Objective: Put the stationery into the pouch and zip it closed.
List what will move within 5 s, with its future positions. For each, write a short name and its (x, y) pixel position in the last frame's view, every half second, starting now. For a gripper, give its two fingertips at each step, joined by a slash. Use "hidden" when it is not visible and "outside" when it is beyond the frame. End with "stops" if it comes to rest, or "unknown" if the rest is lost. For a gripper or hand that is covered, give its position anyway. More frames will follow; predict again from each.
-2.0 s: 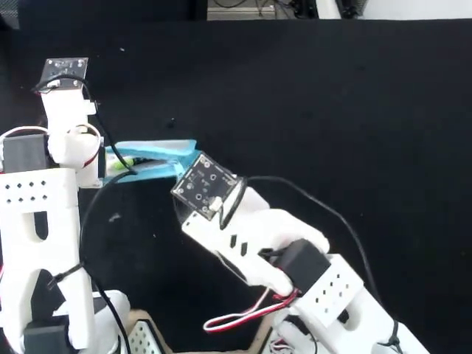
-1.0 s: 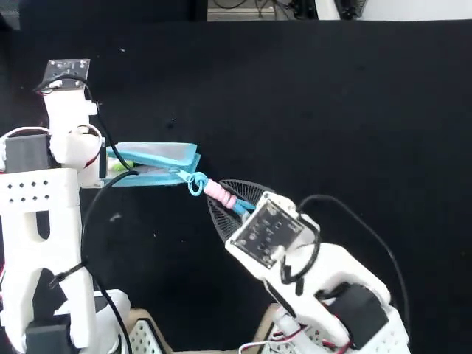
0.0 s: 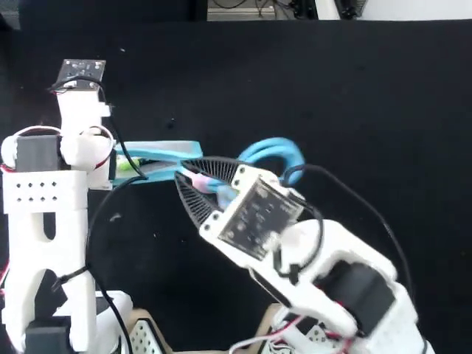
blue-trimmed mesh zipper pouch: (150, 162) (159, 161) (156, 160) (151, 161) stops
left gripper: (112, 159)/(115, 159) (122, 160)/(125, 160) (119, 159)/(122, 159) (115, 159)/(118, 159) stops
right gripper: (176, 171)/(181, 162) (178, 184)/(190, 170) (193, 184)/(206, 167) (190, 183)/(202, 166) (193, 187)/(200, 176) (190, 187)/(201, 171) (182, 188)/(196, 169) (182, 193)/(196, 174) (186, 195)/(202, 174) (187, 197)/(200, 182) (187, 193)/(201, 177)

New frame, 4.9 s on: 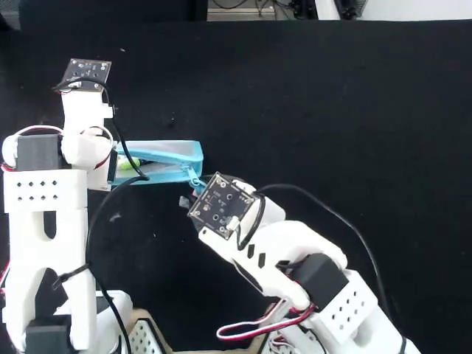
blue-trimmed mesh zipper pouch: (150, 162) (150, 162) (150, 162) (150, 161) (151, 161) (151, 161) (151, 161) (153, 155) (157, 149) (163, 147) (165, 142)
left gripper: (114, 159)/(117, 159) (114, 159)/(117, 159) (114, 159)/(117, 159) (114, 159)/(117, 159) (114, 159)/(117, 159) (114, 159)/(117, 159) (114, 159)/(117, 159) (114, 151)/(117, 151) (113, 142)/(124, 141) (111, 135)/(135, 133) (103, 122)/(135, 118)
right gripper: (189, 194)/(202, 177) (182, 189)/(196, 179) (181, 189)/(196, 180) (181, 185)/(193, 175) (192, 171)/(200, 164) (198, 164)/(203, 158) (197, 165)/(203, 159) (200, 161)/(205, 155) (205, 154)/(211, 148) (210, 147)/(216, 141) (214, 142)/(220, 136)

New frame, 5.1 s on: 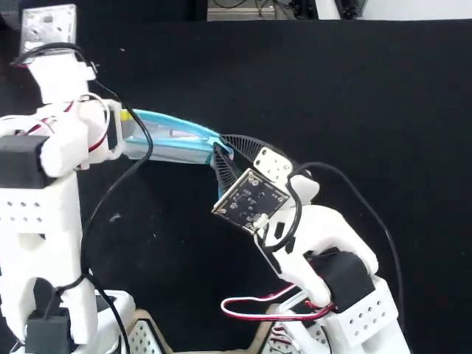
blue-trimmed mesh zipper pouch: (164, 139) (168, 156) (212, 171) (193, 176) (184, 177) (181, 173) (182, 173) (180, 174) (177, 174) (175, 172) (173, 170)
left gripper: (98, 117)/(131, 112) (75, 102)/(119, 99) (75, 155)/(117, 155) (131, 165)/(166, 173) (134, 170)/(168, 176) (167, 185)/(208, 209) (166, 179)/(208, 208) (151, 180)/(197, 204) (132, 185)/(184, 200) (139, 178)/(187, 199) (147, 172)/(191, 198)
right gripper: (214, 142)/(220, 136) (213, 130)/(220, 123) (206, 107)/(211, 100) (189, 125)/(194, 117) (160, 128)/(165, 119) (159, 120)/(164, 112) (159, 120)/(164, 112) (159, 121)/(164, 113) (160, 123)/(164, 115) (158, 125)/(163, 116) (156, 126)/(161, 118)

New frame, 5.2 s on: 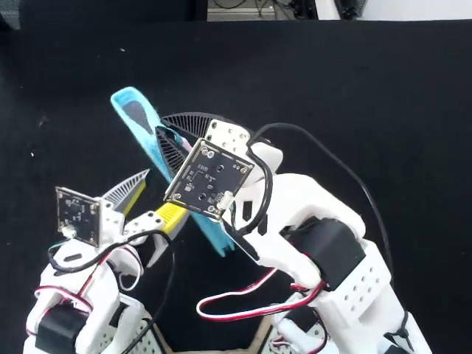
blue-trimmed mesh zipper pouch: (172, 169) (167, 180) (162, 190) (172, 201) (182, 208) (180, 205) stops
left gripper: (150, 169)/(192, 198) (151, 175)/(179, 193) (152, 182)/(165, 188) (172, 191)/(179, 196) (186, 196)/(193, 203) stops
right gripper: (156, 126)/(161, 118) (172, 160)/(182, 141) (188, 194)/(203, 165) (181, 234)/(195, 198) (180, 253)/(191, 213) (173, 250)/(183, 214) (178, 243)/(188, 209) (186, 234)/(197, 203) (194, 229)/(205, 200) (192, 230)/(206, 197) (180, 224)/(198, 185)

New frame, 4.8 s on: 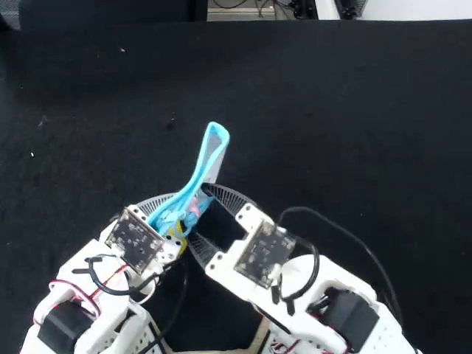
left gripper: (186, 194)/(192, 201) (181, 192)/(187, 199) (182, 191)/(196, 202) (179, 190)/(199, 205) (177, 193)/(189, 202) (173, 197)/(180, 204) stops
right gripper: (183, 227)/(201, 185) (175, 219)/(192, 185) (188, 212)/(200, 184) (202, 207)/(212, 174) (204, 206)/(215, 173) (206, 205)/(214, 170) (213, 188)/(223, 162) (202, 197)/(216, 169) (195, 202)/(209, 169) (188, 212)/(197, 190) (190, 202)/(198, 186)

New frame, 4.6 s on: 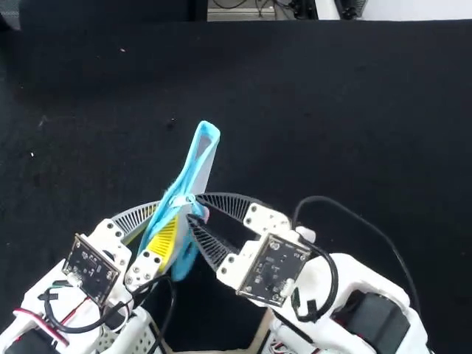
blue-trimmed mesh zipper pouch: (178, 205) (178, 205) (179, 204) (179, 203) (179, 200) (180, 199) (184, 198) stops
right gripper: (187, 215)/(195, 195) (191, 199)/(199, 183) (196, 183)/(203, 171) (201, 163)/(209, 152) (206, 140)/(215, 128) (210, 129)/(218, 117) (225, 116)/(233, 105) (233, 108)/(242, 98) (233, 106)/(241, 96) (233, 104)/(241, 94) (231, 114)/(245, 102)

